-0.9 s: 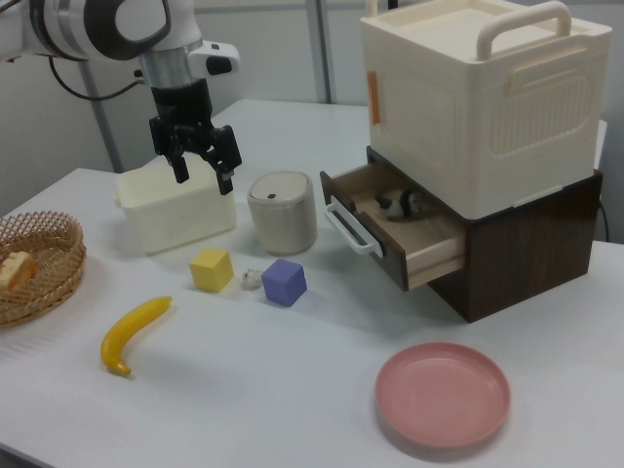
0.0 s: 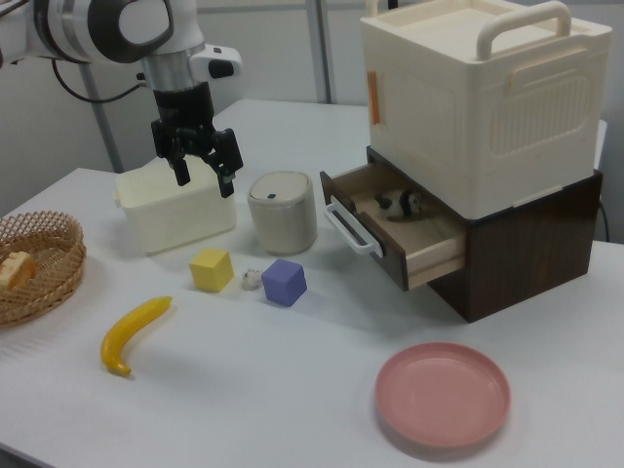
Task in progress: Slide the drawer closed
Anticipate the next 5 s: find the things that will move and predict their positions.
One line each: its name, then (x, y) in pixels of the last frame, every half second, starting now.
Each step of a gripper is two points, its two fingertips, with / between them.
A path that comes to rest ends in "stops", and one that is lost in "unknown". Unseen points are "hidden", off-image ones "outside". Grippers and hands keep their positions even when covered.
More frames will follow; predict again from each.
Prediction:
dark wooden drawer with white handle: (394, 222) (394, 222) (394, 222) (394, 222) (394, 222) (394, 222) (394, 222) (394, 222) (397, 221) (412, 216) (428, 211)
gripper: (228, 194)/(188, 184) (229, 195)/(189, 185) (232, 193)/(196, 183) (217, 198)/(214, 197) (216, 204)/(216, 203) (230, 217)/(230, 217) (260, 229)/(260, 229) (301, 242)/(301, 242) (331, 255)/(331, 255) (360, 254)/(360, 254) (379, 239)/(379, 239)

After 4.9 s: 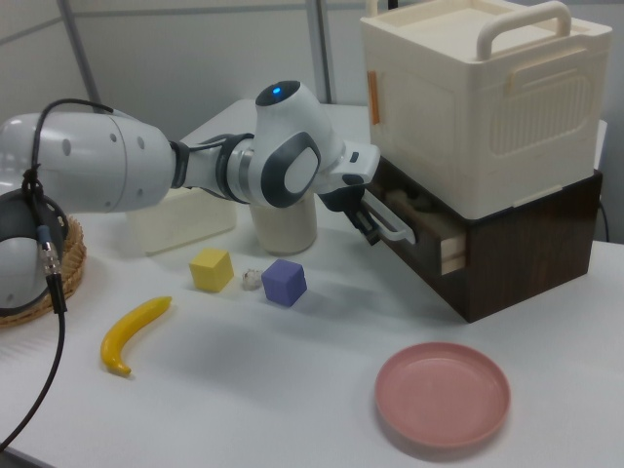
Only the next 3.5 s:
dark wooden drawer with white handle: (426, 212) (439, 207) (449, 204) stops
gripper: (376, 241)/(376, 241) (401, 229)/(400, 229) (405, 230)/(405, 230) (398, 221)/(397, 221) (316, 193)/(316, 193) (254, 209)/(253, 209) (231, 203)/(220, 200) (229, 193)/(192, 185)

